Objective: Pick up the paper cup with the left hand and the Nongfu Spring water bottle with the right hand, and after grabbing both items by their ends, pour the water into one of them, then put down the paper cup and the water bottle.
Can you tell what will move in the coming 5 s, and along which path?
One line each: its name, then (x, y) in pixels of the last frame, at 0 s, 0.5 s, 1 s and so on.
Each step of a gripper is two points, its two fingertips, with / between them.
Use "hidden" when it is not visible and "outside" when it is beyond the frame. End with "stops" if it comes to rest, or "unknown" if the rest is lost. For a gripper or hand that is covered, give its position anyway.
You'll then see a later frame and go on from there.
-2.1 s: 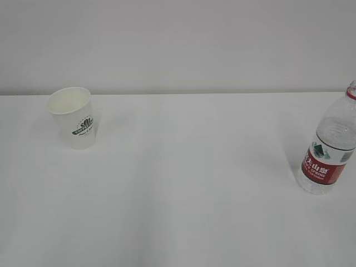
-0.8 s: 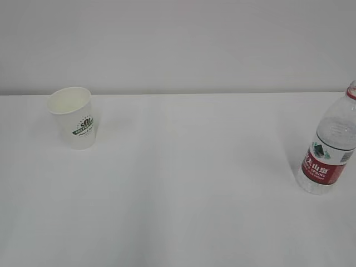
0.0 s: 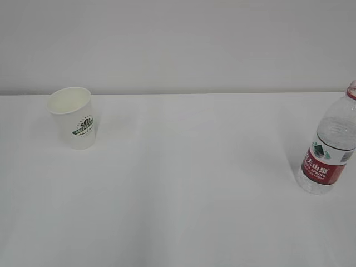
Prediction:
robot's left gripper: outside outside outside outside outside outside outside outside outside (5, 154)/(31, 156) outside/(17, 176)

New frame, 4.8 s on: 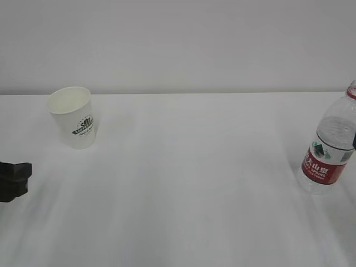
robot's left gripper: (4, 166)/(28, 166) outside/(18, 189) (3, 178)/(24, 181) (4, 178)/(25, 181) (4, 178)/(26, 181) outside/(33, 183) outside/(33, 183) (2, 177)/(32, 183) (6, 178)/(40, 186) stops
robot's right gripper: outside outside (355, 178)/outside (334, 185)/outside (333, 172)/outside (333, 169)/outside (328, 181)/outside (328, 181)/outside (326, 182)/outside (330, 180)/outside (321, 175)/(355, 170)

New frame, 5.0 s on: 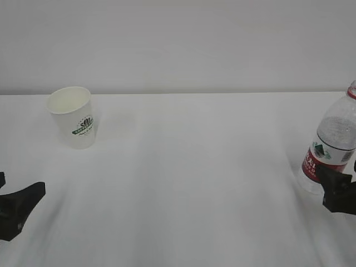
clear water bottle with red label: (330, 142) (329, 140) (329, 138) (328, 137) (329, 137) (330, 136) (330, 135) (332, 128) (339, 107) (340, 104) (341, 105)
robot's right gripper: (320, 173)/(354, 169) (313, 165)/(346, 161) (313, 158)/(346, 154) (302, 159)/(338, 155) (304, 149)/(339, 146) (306, 149)/(335, 147) (307, 149)/(333, 147) (310, 138)/(336, 135) (314, 121)/(342, 116) (321, 113)/(350, 107) (320, 118)/(348, 112)

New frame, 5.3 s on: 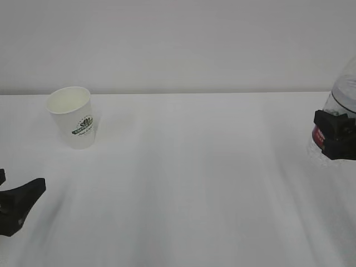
white paper cup with green logo: (74, 118) (74, 118) (74, 118) (74, 118) (74, 118) (74, 118) (74, 118) (74, 118) (75, 117) (76, 115) (80, 112)
robot's left gripper: (6, 176)/(40, 184) (13, 168)/(47, 174) (25, 165)/(58, 171) (29, 163)/(61, 168) (39, 144)/(70, 148) (47, 139)/(78, 143) (48, 127)/(78, 130) (52, 151)/(81, 153) (59, 142)/(86, 143) (66, 128)/(93, 129) (74, 123)/(99, 125)

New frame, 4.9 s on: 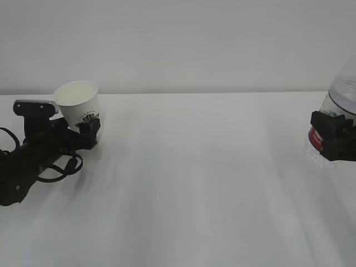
white paper cup with green logo: (80, 112) (81, 111) (80, 110) (75, 107) (64, 103) (53, 119) (41, 142) (30, 164) (48, 166) (67, 160) (80, 160)
clear water bottle with red label: (339, 106) (339, 106) (339, 106) (339, 106) (339, 106) (336, 108) (333, 110) (330, 112) (328, 113) (327, 114) (325, 116)
robot's left gripper: (71, 122)/(97, 123) (77, 117)/(105, 118) (81, 119)/(103, 120) (78, 115)/(100, 117) (68, 112)/(92, 115) (49, 117)/(75, 120) (28, 155)/(56, 159) (38, 174)/(64, 182) (61, 174)/(83, 188) (86, 165)/(104, 183) (95, 165)/(111, 185)
robot's right gripper: (315, 119)/(343, 113) (315, 119)/(343, 113) (315, 119)/(343, 113) (315, 119)/(343, 113) (315, 119)/(343, 113) (308, 124)/(336, 116) (305, 128)/(332, 119) (301, 131)/(327, 122) (299, 133)/(325, 123) (296, 135)/(321, 124) (293, 137)/(318, 126)

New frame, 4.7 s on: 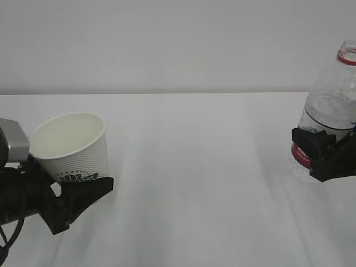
white paper cup with green logo: (73, 157) (86, 163) (116, 155) (147, 161) (171, 191) (177, 186) (178, 186) (179, 188) stops
clear water bottle with red label: (326, 115) (324, 117) (322, 118) (319, 119) (316, 119) (311, 118) (298, 110) (284, 102) (270, 95) (260, 104) (252, 93)
robot's left gripper: (92, 162)/(109, 181) (99, 169)/(113, 191) (137, 158)/(150, 185) (170, 161)/(182, 193) (187, 201)/(198, 238) (192, 191)/(204, 226) (192, 198)/(203, 233) stops
robot's right gripper: (295, 136)/(320, 125) (293, 138)/(317, 126) (291, 139)/(316, 127) (289, 139)/(313, 127) (283, 141)/(306, 128) (279, 144)/(300, 130) (273, 138)/(294, 123) (253, 135)/(272, 118) (243, 126)/(261, 105) (239, 137)/(254, 113) (236, 122)/(251, 97)

